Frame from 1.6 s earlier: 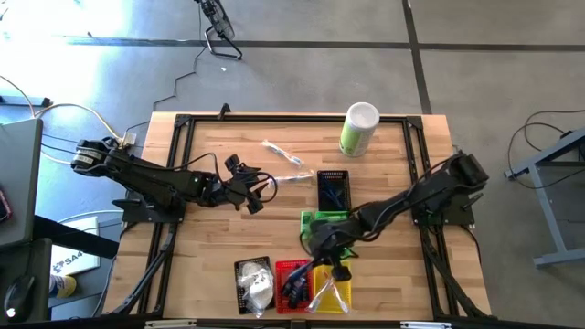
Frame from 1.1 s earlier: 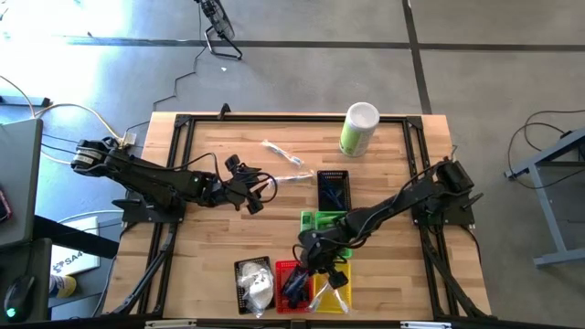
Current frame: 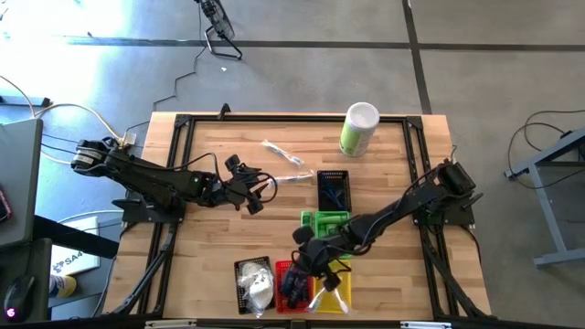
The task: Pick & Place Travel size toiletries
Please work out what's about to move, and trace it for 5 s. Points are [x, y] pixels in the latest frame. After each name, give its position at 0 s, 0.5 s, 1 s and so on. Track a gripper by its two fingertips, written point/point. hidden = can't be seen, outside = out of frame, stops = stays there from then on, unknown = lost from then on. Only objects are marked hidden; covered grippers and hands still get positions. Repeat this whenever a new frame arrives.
robot's right gripper: [302, 275]/[297, 266] [306, 267]/[304, 264] [310, 263]/[310, 263] [309, 246]/[309, 246] [313, 234]/[313, 234] [334, 210]/[334, 210] [347, 199]/[347, 199] [355, 193]/[355, 193] stops

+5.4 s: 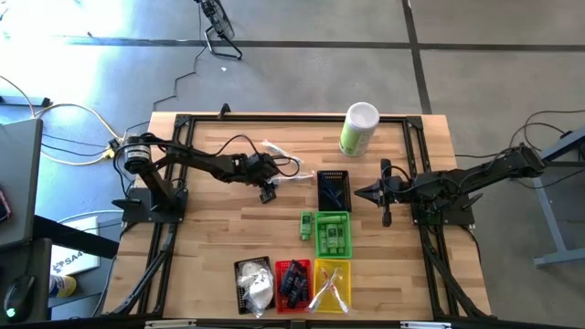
toothbrush in clear wrapper: [291, 178] [291, 177] [289, 175] [286, 171] [294, 167] [312, 173] [314, 176] [315, 179] stops
robot's left gripper: [272, 175]/[276, 186] [275, 178]/[277, 184] [273, 181]/[274, 184] [268, 174]/[269, 178] [273, 167]/[274, 171] [293, 180]/[293, 185] [293, 182]/[293, 188] [293, 183]/[293, 188] [298, 185]/[298, 190] stops
robot's right gripper: [355, 192]/[355, 192] [355, 192]/[355, 192] [355, 192]/[355, 192] [355, 193]/[355, 193] [353, 194]/[353, 194] [343, 179]/[344, 177] [325, 186]/[327, 174] [320, 188]/[321, 176] [320, 187]/[321, 176] [320, 183]/[321, 180] [320, 180]/[320, 179]

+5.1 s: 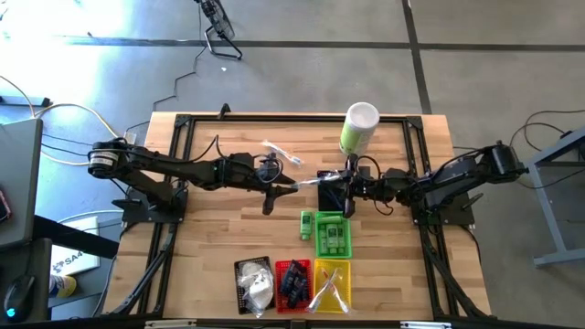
toothbrush in clear wrapper: [317, 181] [316, 182] [317, 182] [325, 195] [333, 228] [341, 251] [343, 261] [343, 268] stops
robot's left gripper: [298, 185]/[298, 190] [297, 178]/[298, 189] [287, 176]/[288, 188] [279, 175]/[279, 187] [277, 177]/[277, 189] stops
robot's right gripper: [320, 180]/[320, 179] [320, 180]/[320, 179] [322, 180]/[322, 179] [328, 195]/[328, 194] [331, 228]/[330, 227] [338, 256]/[337, 254] [336, 267]/[336, 266] [334, 271]/[333, 265] [338, 282]/[334, 265] [346, 286]/[340, 269] [353, 255]/[353, 254]

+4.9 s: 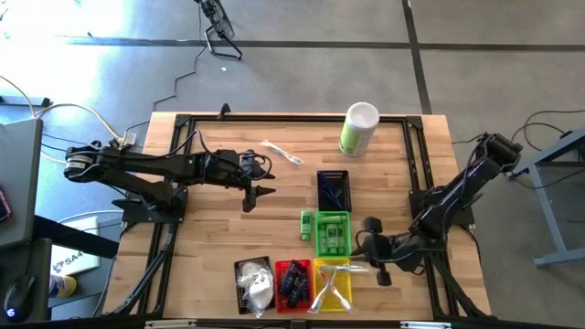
toothbrush in clear wrapper: [345, 269] [345, 269] [345, 269] [345, 273] [345, 273] [344, 276] [342, 282] stops
robot's left gripper: [275, 178]/[276, 190] [275, 178]/[276, 190] [275, 178]/[276, 190] [275, 178]/[276, 190] [275, 178]/[276, 190] [274, 179]/[275, 190] [274, 179]/[275, 191] [274, 179]/[275, 191] [275, 179]/[276, 191] [286, 194]/[286, 206] [296, 196]/[296, 206]
robot's right gripper: [351, 260]/[351, 257] [361, 249]/[361, 249] [363, 261]/[363, 261] [364, 276]/[364, 276] [363, 267]/[363, 267] [356, 278]/[356, 278] [358, 295]/[358, 295] [350, 282]/[350, 282] [349, 258]/[349, 258] [336, 231]/[336, 231] [336, 202]/[336, 202]

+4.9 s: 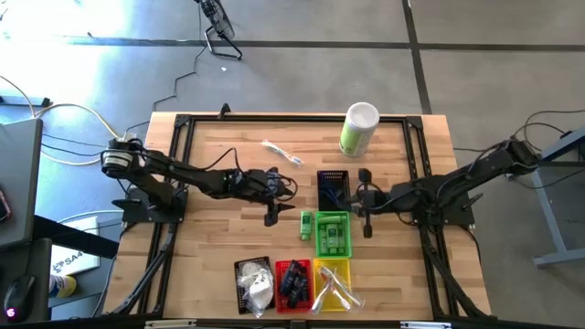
small green bottle: [306, 225] [306, 225] [306, 225] [306, 225] [306, 226] [301, 219] [293, 209] hidden hidden [282, 193] [282, 193]
robot's left gripper: [295, 195]/[295, 206] [297, 204]/[297, 207] [302, 212]/[302, 213] [304, 214]/[304, 215] [312, 223]/[312, 223] [306, 218]/[306, 218] [293, 196]/[293, 196] [290, 185]/[290, 185] [282, 178]/[282, 178] [279, 188]/[279, 188] [282, 179]/[282, 181]
robot's right gripper: [335, 206]/[335, 206] [335, 201]/[335, 201] [335, 201]/[335, 201] [335, 201]/[335, 201] [336, 201]/[336, 201] [336, 202]/[336, 202] [336, 202]/[336, 202] [336, 202]/[336, 202] [340, 208]/[340, 208] [354, 221]/[354, 221] [355, 220]/[355, 220]

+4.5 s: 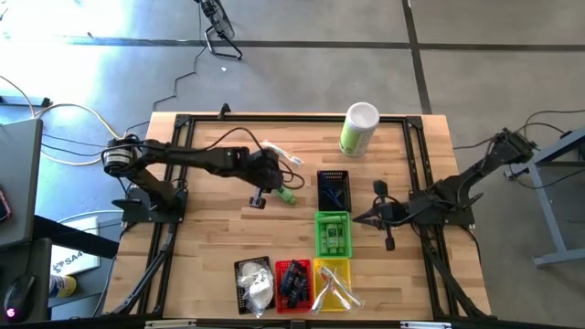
small green bottle: [282, 193] [282, 193] [282, 193] [283, 193] [283, 194] [284, 194] [285, 193] [287, 190] [289, 187] [296, 181] [308, 171]
robot's left gripper: [279, 188]/[279, 188] [282, 179]/[282, 181] [284, 175]/[281, 191] [287, 181]/[282, 199] [284, 186]/[279, 202] [282, 187]/[278, 204] [281, 190]/[278, 202] [281, 192]/[279, 201] [281, 189]/[280, 199] [291, 174]/[291, 185] [310, 167]/[308, 179]

